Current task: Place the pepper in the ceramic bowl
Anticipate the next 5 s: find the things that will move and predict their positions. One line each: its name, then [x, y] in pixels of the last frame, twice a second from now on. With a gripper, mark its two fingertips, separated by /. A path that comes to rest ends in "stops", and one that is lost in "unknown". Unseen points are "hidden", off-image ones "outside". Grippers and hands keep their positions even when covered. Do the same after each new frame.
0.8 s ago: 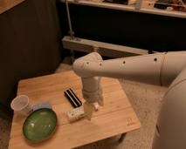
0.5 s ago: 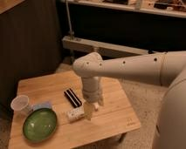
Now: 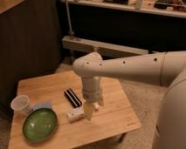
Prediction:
robot's right gripper: [89, 118]/[100, 105] [89, 118]/[100, 105] [89, 118]/[100, 105] [89, 118]/[100, 105] [88, 114]/[100, 98] [85, 98]/[103, 86] [84, 93]/[102, 82] [79, 79]/[96, 70] [80, 87]/[96, 81] [84, 89]/[100, 86] [83, 90]/[98, 86]

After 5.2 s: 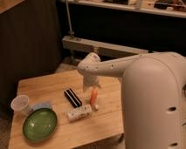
orange pepper: [94, 96] [94, 96] [94, 96] [94, 96] [94, 96] [93, 97] [86, 93] [73, 98] [57, 109] [43, 120] [38, 131]
robot's right gripper: [84, 90]/[99, 86] [86, 90]/[101, 88] [86, 91]/[100, 89] [87, 92]/[101, 90] [88, 93]/[100, 91] [91, 93]/[94, 92] [85, 88]/[88, 88] [69, 85]/[72, 83] [51, 96]/[54, 93] [31, 119]/[34, 114] [22, 134]/[29, 124]

